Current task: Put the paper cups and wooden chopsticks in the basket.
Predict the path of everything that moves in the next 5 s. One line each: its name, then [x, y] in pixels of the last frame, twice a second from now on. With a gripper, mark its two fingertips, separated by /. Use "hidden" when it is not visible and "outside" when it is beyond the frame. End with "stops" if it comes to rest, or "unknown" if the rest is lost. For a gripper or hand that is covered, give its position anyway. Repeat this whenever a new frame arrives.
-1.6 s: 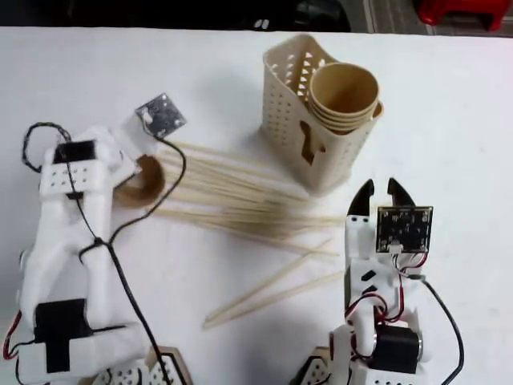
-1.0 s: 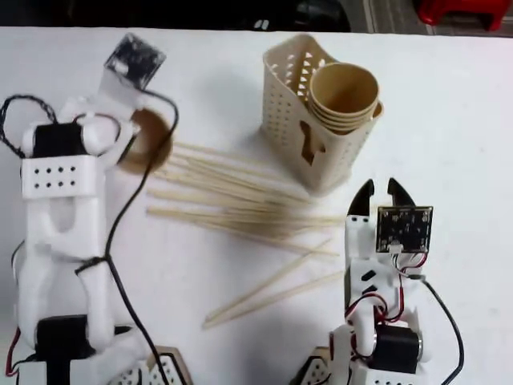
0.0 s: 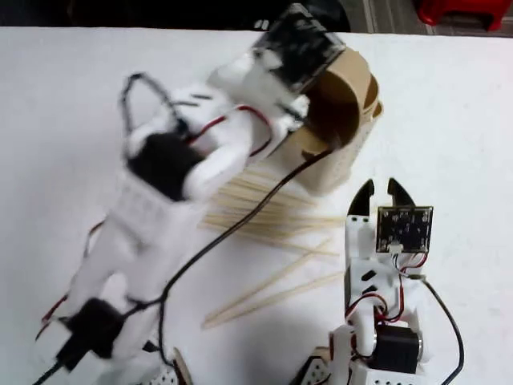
brown paper cup: [333, 100] [337, 80] [342, 60] [344, 73] [346, 86] stops
wooden chopstick: [290, 221] [290, 221] [290, 221] [290, 221] [290, 221] [290, 221] [290, 221] [290, 221] [290, 221] [290, 221] [286, 238]
left gripper: [303, 88]/[316, 103] [312, 59]/[326, 70] [321, 30]/[337, 38] [328, 34]/[349, 45] [335, 38]/[361, 52] [279, 38]/[302, 54] [152, 83]/[176, 90] [88, 170]/[111, 174] [73, 219]/[95, 219] [72, 227]/[93, 227] [72, 228]/[93, 228]
right gripper: [371, 179]/[391, 177] [371, 179]/[391, 177] [371, 179]/[391, 177] [371, 179]/[391, 177] [371, 179]/[391, 177] [371, 179]/[391, 177] [346, 184]/[366, 178] [274, 223]/[290, 208] [221, 230]/[235, 210] [204, 229]/[217, 209] [205, 226]/[211, 216]

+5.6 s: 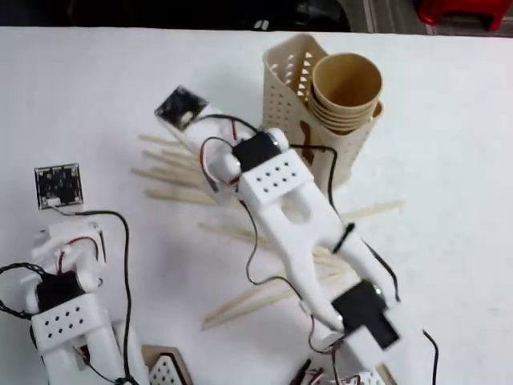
wooden chopstick: [220, 175] [228, 191] [235, 207] [247, 228] [259, 193] [270, 122] [281, 50] hidden [290, 80] [287, 81] [285, 82]
wooden chopstick: hidden hidden hidden [281, 266] [274, 267] [264, 268] [254, 269] [223, 283] [219, 284] stops
right gripper: [205, 164]/[211, 159] [216, 184]/[222, 179] [228, 205]/[233, 199] [241, 226]/[247, 221] [255, 188]/[262, 184] [268, 109]/[279, 109] [281, 30]/[295, 34] [302, 10]/[315, 11] [302, 41]/[323, 39] [271, 83]/[296, 79] [267, 148]/[290, 138]

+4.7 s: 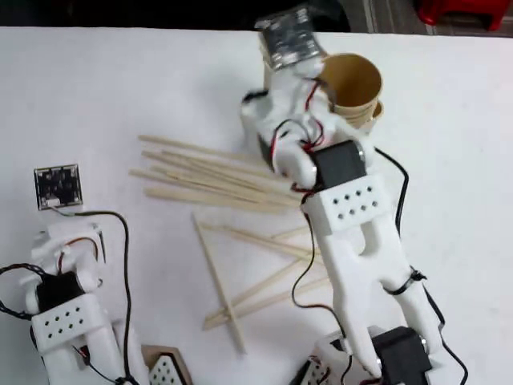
brown paper cup: [346, 88] [349, 87] [362, 81] [373, 75] [374, 75] [374, 75] [374, 75] [374, 75] [374, 80] [374, 85] [373, 87]
stack of paper cups: [343, 101] [346, 100] [357, 96] [367, 91] [368, 91] [368, 91] [368, 91] [368, 91] [368, 96] [368, 101] [367, 103]
beige plastic basket: [318, 116] [320, 115] [327, 112] [333, 110] [334, 109] [334, 109] [334, 109] [334, 109] [332, 114] [330, 120] [329, 123]
wooden chopstick: [285, 82] [286, 81] [291, 84] [296, 88] [296, 88] [296, 88] hidden hidden hidden hidden [288, 111]
right gripper: [258, 100]/[284, 95] [281, 162]/[303, 151] [315, 181]/[336, 173] [341, 185]/[362, 179] [334, 179]/[355, 173] [286, 151]/[309, 144] [267, 83]/[290, 79] [277, 74]/[298, 67] [279, 84]/[298, 74] [281, 94]/[298, 80] [283, 99]/[299, 83]

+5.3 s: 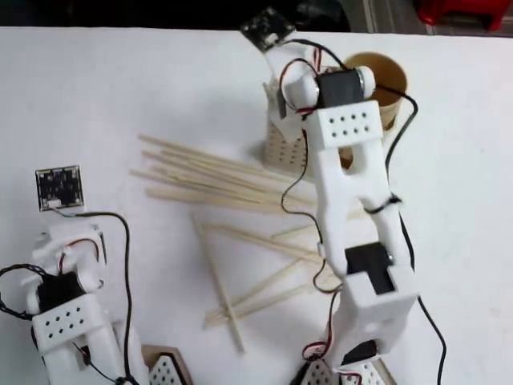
wooden chopstick: [213, 176] [213, 176] [213, 176] [213, 176] [213, 176] [208, 183] [205, 178] [198, 135] [217, 76] hidden hidden
wooden chopstick: [226, 187] [226, 187] [226, 187] [226, 187] [226, 187] [218, 188] [211, 182] [202, 139] [220, 78] hidden hidden
wooden chopstick: [248, 182] [248, 182] hidden [248, 182] [248, 182] [244, 188] [238, 195] [228, 177] [220, 192] [219, 197] [219, 197]
right gripper: [284, 98]/[301, 82] [247, 112]/[268, 96] [196, 172]/[213, 156] [184, 181]/[201, 163] [189, 186]/[205, 167] [193, 183]/[199, 176] [191, 171]/[196, 164] [194, 136]/[200, 130] [208, 72]/[221, 67] [235, 44]/[249, 42] [265, 28]/[278, 26]

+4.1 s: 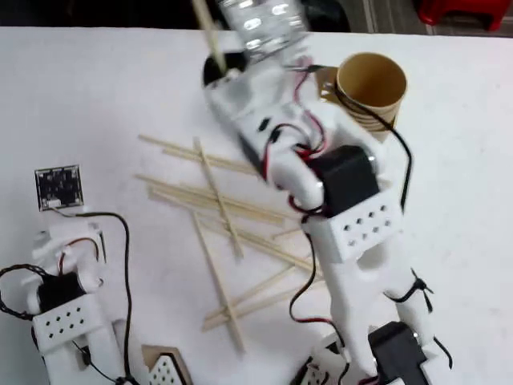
wooden chopstick: [222, 64] hidden hidden hidden [299, 52] [295, 82] [293, 90] stops
wooden chopstick: [225, 66] hidden hidden hidden [307, 52] [305, 82] [299, 91] stops
left gripper: [72, 228]/[93, 228] [72, 228]/[93, 228] [72, 228]/[93, 228] [72, 228]/[93, 228] [72, 228]/[93, 228] [72, 228]/[93, 228] [95, 218]/[115, 224] [131, 205]/[156, 216] [170, 193]/[200, 208] [173, 183]/[192, 205] [168, 172]/[172, 203]
right gripper: [212, 58]/[226, 54] [241, 41]/[255, 38] [271, 25]/[284, 23] [301, 8]/[313, 8] [301, 29]/[318, 27] [292, 63]/[303, 61] [323, 133]/[331, 132] [348, 152]/[355, 151] [369, 155]/[376, 155] [373, 156]/[380, 156] [373, 156]/[380, 156]

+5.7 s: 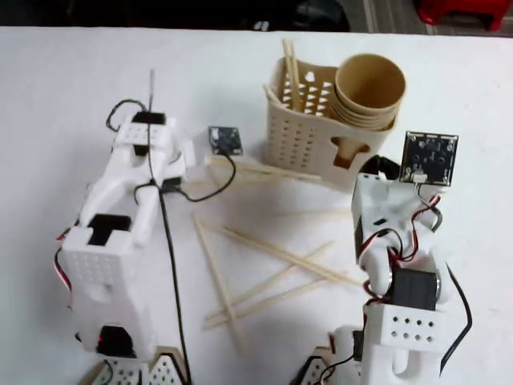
wooden chopstick: [204, 183] [188, 188] [155, 176] [132, 150] [162, 67] [227, 34] [273, 40] [279, 80] [284, 112] stops
wooden chopstick: [226, 164] [237, 155] [247, 151] stops
wooden chopstick: [208, 186] [197, 198] [168, 203] [163, 197] [153, 201] stops
left gripper: [173, 181]/[174, 189] [159, 188]/[159, 197] [119, 185]/[120, 192] [105, 160]/[110, 167] [123, 111]/[130, 117] [205, 63]/[214, 67] [249, 43]/[263, 47] [214, 64]/[236, 69] [174, 95]/[202, 101] [114, 167]/[138, 170] [80, 217]/[102, 219]
right gripper: [374, 156]/[381, 156] [374, 156]/[381, 156] [374, 156]/[381, 156] [374, 156]/[381, 156] [374, 156]/[381, 156] [387, 155]/[394, 156] [398, 155]/[405, 156] [398, 155]/[405, 156] [385, 161]/[392, 161] [320, 191]/[329, 186] [263, 227]/[275, 215]

